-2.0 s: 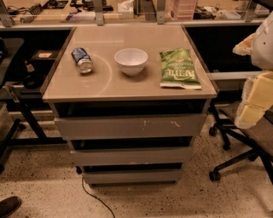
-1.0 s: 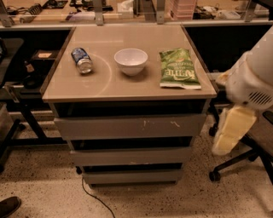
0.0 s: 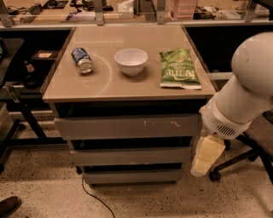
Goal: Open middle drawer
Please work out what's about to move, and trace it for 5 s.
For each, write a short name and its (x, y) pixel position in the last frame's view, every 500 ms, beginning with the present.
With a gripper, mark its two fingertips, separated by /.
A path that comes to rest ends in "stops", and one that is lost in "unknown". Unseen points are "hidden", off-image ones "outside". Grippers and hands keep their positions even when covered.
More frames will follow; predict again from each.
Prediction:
robot gripper: (200, 111)/(197, 174) (195, 124)/(187, 181) (191, 129)/(182, 182) (184, 137)/(172, 184) (179, 143)/(166, 184) (176, 146)/(163, 186) (174, 150)/(159, 188) (169, 151)/(154, 184) (168, 152)/(153, 185) (168, 150)/(153, 181) (168, 149)/(154, 178)

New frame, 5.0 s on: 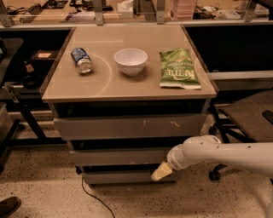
gray drawer: (131, 141) (131, 141) (131, 141) (131, 142) (131, 144) (131, 147) (132, 153) (132, 153) (132, 153) (132, 153) (131, 155)
robot gripper: (168, 149)/(154, 178) (167, 147)/(154, 176) (167, 145)/(154, 173) (166, 146)/(153, 173) (166, 149)/(152, 177) (166, 154)/(152, 182) (167, 161)/(154, 188) (166, 161)/(153, 189) (165, 161)/(152, 189) (165, 162)/(153, 190) (170, 164)/(157, 193)

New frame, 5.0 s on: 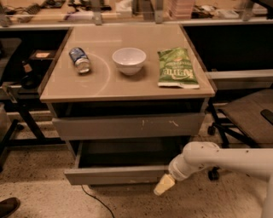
gray drawer: (131, 155) (132, 157) (132, 158) (132, 158) (132, 158) (132, 158) (132, 158) (132, 160) (133, 166) stops
robot gripper: (170, 164)/(157, 193) (186, 172)/(170, 204) (193, 174)/(175, 208) (184, 167)/(165, 198) (175, 161)/(157, 191) (169, 162)/(153, 192) (166, 165)/(152, 193) (167, 168)/(153, 196) (171, 174)/(158, 203) (184, 180)/(172, 214) (188, 181)/(175, 216)

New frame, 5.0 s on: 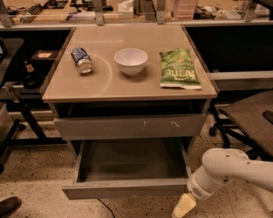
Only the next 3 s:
gray drawer: (133, 166) (133, 166) (133, 166) (133, 166) (133, 166) (133, 170) (133, 173)
robot gripper: (188, 181)/(175, 216) (179, 175)/(166, 208) (175, 174)/(163, 207) (174, 175)/(162, 208) (172, 176)/(161, 209) (176, 181)/(166, 214) (180, 187)/(170, 216)

